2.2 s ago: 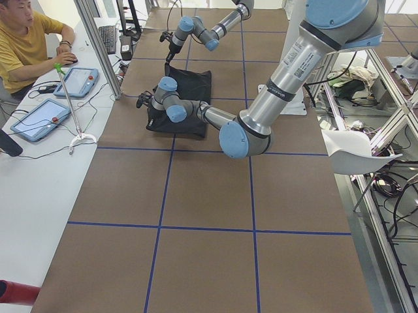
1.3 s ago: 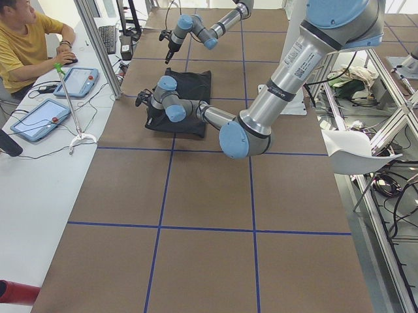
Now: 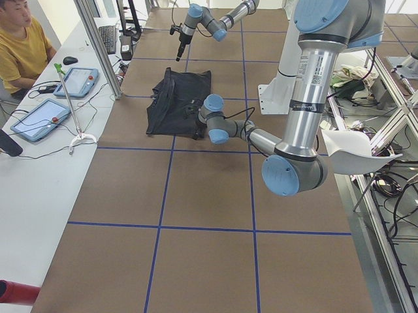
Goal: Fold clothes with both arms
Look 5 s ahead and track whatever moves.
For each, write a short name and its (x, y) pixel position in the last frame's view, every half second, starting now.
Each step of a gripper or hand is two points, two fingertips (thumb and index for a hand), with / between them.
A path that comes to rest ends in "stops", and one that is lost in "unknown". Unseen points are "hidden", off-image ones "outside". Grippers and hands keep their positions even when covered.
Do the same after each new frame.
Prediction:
black garment: (179, 104) (179, 104) (179, 104) (178, 104) (173, 108) (169, 109) (166, 110) (163, 111) stops
robot's left gripper: (194, 137)/(200, 124) (201, 137)/(206, 126) (202, 136)/(205, 127) (201, 133)/(201, 132) (172, 140)/(172, 140) (137, 141)/(137, 141) (130, 141)/(134, 137) (133, 146)/(145, 135) stops
robot's right gripper: (178, 62)/(180, 56) (178, 62)/(180, 56) (178, 62)/(180, 56) (179, 63)/(181, 57) (179, 63)/(181, 57) (180, 64)/(182, 58) (180, 66)/(182, 60) (175, 74)/(179, 68) (176, 83)/(180, 77) (177, 86)/(180, 81) (179, 89)/(182, 83)

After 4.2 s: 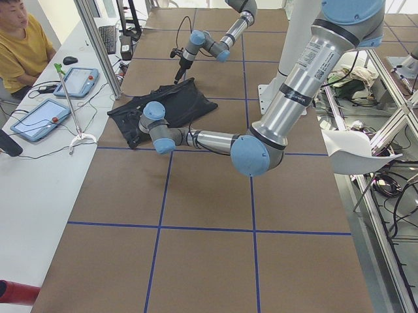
black garment: (162, 111) (162, 111) (162, 111) (162, 111) (170, 108) (179, 104) (188, 101) (192, 100) stops
robot's right gripper: (176, 84)/(180, 79) (177, 87)/(181, 82) (179, 89)/(182, 84) (180, 88)/(181, 86) (184, 84)/(184, 83) (199, 81)/(199, 81) (217, 82)/(217, 82) (220, 82)/(220, 81) (210, 73)/(210, 68) (195, 84)/(197, 75) (192, 89)/(193, 82)

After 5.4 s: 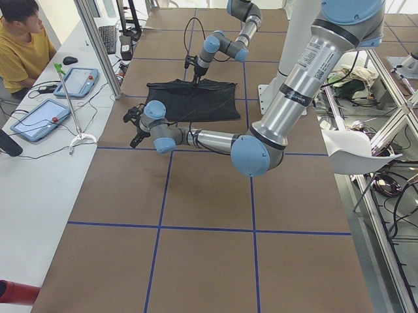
robot's right gripper: (193, 89)/(193, 85) (193, 88)/(193, 87) (193, 84)/(193, 84) (197, 76)/(197, 76) (197, 77)/(197, 76) (202, 80)/(203, 75) (214, 85)/(216, 75) (219, 88)/(221, 79) (219, 85)/(220, 83) (218, 79)/(218, 79) (219, 75)/(219, 75)

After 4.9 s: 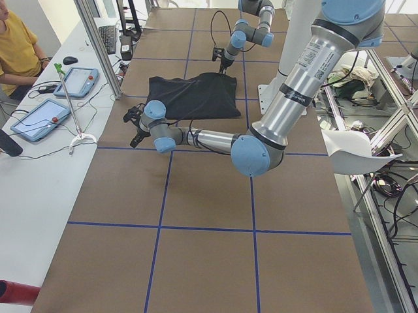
human hand on the right: (43, 65)/(47, 67) (44, 63)/(48, 65) (45, 61)/(50, 63) (43, 59)/(48, 61) (41, 56)/(46, 59) stops
robot's left gripper: (135, 145)/(146, 134) (137, 138)/(147, 126) (164, 123)/(171, 109) (206, 114)/(208, 100) (229, 116)/(228, 102) (237, 119)/(234, 105) (239, 118)/(237, 106) (239, 117)/(237, 107) (239, 117)/(237, 108) (238, 116)/(237, 109) (237, 112)/(237, 111)
robot's right gripper: (219, 76)/(219, 76) (217, 76)/(218, 70) (215, 73)/(216, 65) stops

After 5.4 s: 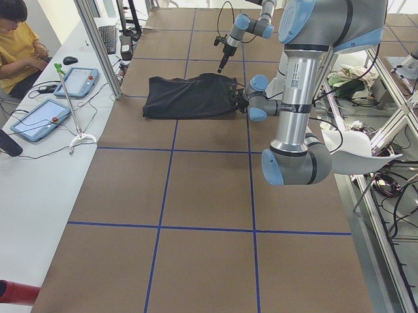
human hand on the left: (44, 61)/(48, 65) (44, 61)/(48, 65) (44, 61)/(48, 65) (44, 61)/(48, 65) (44, 61)/(48, 65) (44, 61)/(48, 65) (44, 61)/(48, 65) (44, 61)/(48, 64) (44, 61)/(48, 64) (48, 61)/(53, 63) (60, 61)/(65, 59)
human hand on the right: (39, 54)/(44, 59) (39, 55)/(45, 60) (40, 56)/(46, 61) (40, 56)/(45, 60) (40, 55)/(45, 60) (40, 55)/(45, 60) (40, 55)/(46, 60) (41, 55)/(46, 60) (41, 55)/(46, 60) (43, 55)/(49, 59) (50, 57)/(55, 58)
robot's left gripper: (238, 108)/(238, 108) (239, 104)/(239, 104) (239, 104)/(239, 104) (239, 105)/(239, 104) (239, 104)/(239, 104) (239, 104)/(239, 104) (239, 104)/(239, 104) (239, 104)/(239, 103) (240, 99)/(240, 99) (243, 93)/(243, 92) (238, 93)/(238, 93)
robot's right gripper: (219, 73)/(222, 68) (223, 78)/(226, 73) (227, 83)/(230, 79) (226, 86)/(230, 82) (225, 86)/(229, 83) (226, 85)/(226, 85) (225, 83)/(225, 83) (226, 79)/(226, 79) (228, 77)/(228, 77) (239, 72)/(239, 72) (235, 70)/(235, 70)

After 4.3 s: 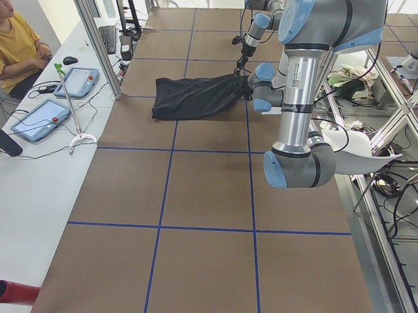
black garment: (195, 97) (194, 97) (192, 97) (187, 97) (182, 97) (178, 99) (174, 100) stops
human hand on the left: (44, 61)/(48, 64) (56, 61)/(61, 60) (67, 61)/(73, 57) (69, 62)/(75, 58) stops
human hand on the right: (41, 55)/(46, 59) (47, 56)/(53, 59) (54, 57)/(59, 58) outside outside outside outside outside outside outside outside
robot's left gripper: (242, 94)/(242, 94) (242, 93)/(242, 93) (227, 90)/(227, 90) (203, 88)/(203, 88) (177, 92)/(177, 91) (161, 95)/(161, 95) (151, 104)/(151, 104) (148, 109)/(149, 109) (146, 113)/(150, 103) (151, 117)/(158, 104) (152, 116)/(159, 103)
robot's right gripper: (236, 75)/(236, 75) (238, 70)/(238, 70) (224, 69)/(224, 69) (207, 64)/(207, 64) (188, 65)/(188, 65) (170, 74)/(170, 74) (166, 77)/(166, 77) (164, 79)/(164, 79) (157, 70)/(161, 66) (163, 76)/(169, 70) (175, 87)/(178, 78)

